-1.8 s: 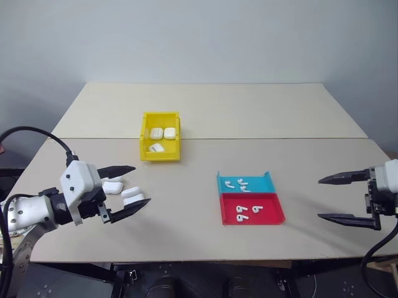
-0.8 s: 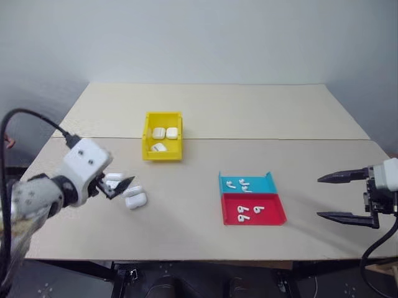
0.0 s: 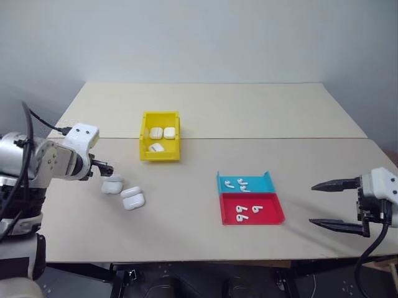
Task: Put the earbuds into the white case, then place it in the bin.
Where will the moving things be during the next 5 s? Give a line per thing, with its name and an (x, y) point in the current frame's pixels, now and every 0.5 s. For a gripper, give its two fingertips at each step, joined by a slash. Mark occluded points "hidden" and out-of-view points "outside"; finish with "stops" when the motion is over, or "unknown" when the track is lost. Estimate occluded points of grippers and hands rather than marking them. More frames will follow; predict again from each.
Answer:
white earbud case: (113, 184) (113, 184) (113, 184) (113, 184) (114, 183) (116, 179) (118, 176) (119, 174) hidden hidden (119, 173)
left gripper: (90, 170)/(112, 173) (91, 179)/(113, 181) (99, 188)/(122, 191) (100, 188)/(123, 191) (102, 188)/(124, 192) (106, 187)/(123, 190) (109, 186)/(119, 189) (119, 177)/(132, 180) (114, 175)/(135, 177) (106, 181)/(129, 183) (104, 183)/(126, 187)
right gripper: (311, 188)/(308, 220) (310, 193)/(306, 224) (309, 192)/(305, 223) (309, 193)/(304, 224) (308, 194)/(303, 224) (308, 195)/(303, 226) (307, 195)/(302, 225) (307, 192)/(302, 223) (307, 193)/(302, 223) (305, 194)/(300, 223) (303, 195)/(297, 223)

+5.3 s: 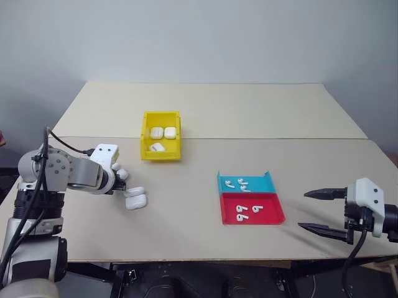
white earbud case: (118, 173) (116, 173) (116, 173) (119, 172) (121, 172) (122, 172) (122, 172) (122, 172) (122, 170) (123, 168) (134, 161)
left gripper: (103, 184)/(125, 188) (89, 182)/(113, 185) (89, 175)/(114, 176) (99, 162)/(128, 155) (100, 171)/(132, 158) (103, 180)/(133, 168) (106, 180)/(134, 170) (109, 180)/(137, 170) (112, 178)/(136, 169) (113, 175)/(134, 167) (127, 164)/(145, 164)
right gripper: (303, 195)/(297, 223) (303, 195)/(297, 223) (302, 194)/(296, 223) (303, 196)/(297, 224) (303, 197)/(297, 225) (303, 199)/(297, 228) (303, 202)/(297, 230) (304, 203)/(298, 231) (304, 204)/(298, 233) (304, 205)/(297, 233) (298, 201)/(294, 230)

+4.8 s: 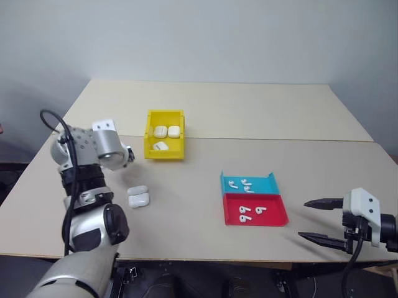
white earbud case: (121, 156) (154, 168) (187, 180) (193, 199) (195, 205) (196, 206) (196, 206) (195, 206) (195, 206) (204, 196) (210, 189)
white earbud: (261, 210) (259, 210) (258, 209) (257, 209) hidden hidden hidden hidden hidden hidden (257, 144)
left gripper: (113, 163)/(132, 156) (148, 166)/(165, 175) (183, 170)/(199, 194) (196, 187)/(204, 216) (198, 191)/(206, 221) (198, 192)/(206, 221) (198, 194)/(206, 222) (198, 194)/(206, 221) (197, 194)/(206, 220) (205, 183)/(215, 214) (210, 174)/(222, 210)
right gripper: (303, 205)/(297, 233) (290, 195)/(289, 226) (276, 185)/(281, 220) (266, 191)/(270, 217) (257, 199)/(263, 219) (254, 202)/(260, 218) (254, 204)/(259, 216) (254, 205)/(258, 214) (254, 207)/(257, 213) (254, 173)/(254, 181) (255, 138)/(253, 150)

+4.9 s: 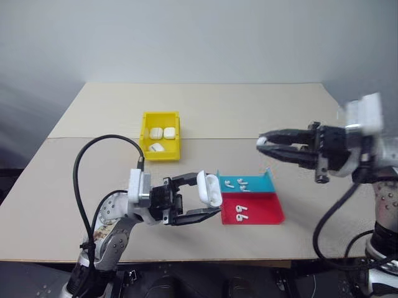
white earbud case: (210, 189) (211, 188) (211, 186) (212, 186) (211, 187) (200, 195) (190, 203) (184, 208) (186, 209) stops
white earbud: (261, 142) (242, 153) (226, 164) (218, 170) (214, 173) (202, 183) (191, 194) (186, 201) (187, 201) stops
left gripper: (210, 175)/(221, 210) (211, 172)/(224, 209) (211, 169)/(225, 208) (212, 169)/(226, 207) (210, 171)/(224, 208) (201, 180)/(212, 213) (191, 189)/(200, 218) (186, 196)/(194, 222) (188, 196)/(196, 223) stops
right gripper: (259, 136)/(257, 147) (239, 146)/(238, 160) (222, 155)/(223, 170) (214, 162)/(215, 176) (214, 163)/(214, 178) (222, 166)/(223, 179) (231, 169)/(232, 180) (236, 173)/(238, 181) (237, 176)/(240, 184) stops

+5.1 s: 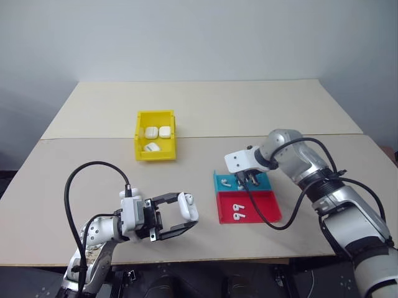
white earbud: (239, 181) (245, 173) hidden hidden hidden hidden hidden hidden hidden hidden hidden
right gripper: (238, 178)/(240, 184) (244, 168)/(248, 174) (244, 167)/(250, 174) (241, 166)/(251, 174) (237, 167)/(252, 175) (235, 167)/(251, 176) (235, 168)/(250, 176) (234, 168)/(250, 176) (235, 169)/(249, 176) (236, 170)/(247, 175) (237, 170)/(245, 175)

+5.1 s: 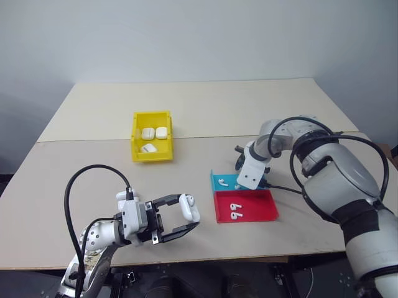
white earbud case: (190, 208) (190, 208) (190, 205) (197, 183) (206, 169) (213, 167) (220, 164) (223, 163) (221, 166) (233, 175) (244, 176)
white earbud case: (127, 201) (127, 201) (127, 201) hidden hidden hidden hidden hidden hidden (135, 198) (135, 198)
white earbud: (191, 201) (191, 201) (192, 197) (198, 176) (207, 162) (214, 159) (222, 156) (225, 156) (224, 159) (234, 168) hidden
white earbud: hidden hidden hidden (258, 110) (258, 111) (247, 132) (235, 153) (229, 166) (228, 174) (239, 182) (248, 183)
left gripper: (191, 196)/(200, 222) (191, 196)/(200, 222) (191, 192)/(201, 219) (197, 172)/(209, 198) (205, 159)/(219, 185) (211, 156)/(226, 184) (218, 154)/(233, 183) (221, 153)/(236, 183) (220, 155)/(234, 186) (234, 163)/(244, 191) (241, 165)/(251, 192)
right gripper: (237, 170)/(245, 175) (238, 170)/(244, 174) (233, 168)/(239, 173) (251, 122)/(249, 132) (260, 105)/(253, 116) (248, 126)/(242, 138) (236, 147)/(232, 159) (230, 160)/(226, 172) (237, 160)/(231, 181) (246, 137)/(244, 148) (217, 161)/(218, 166)

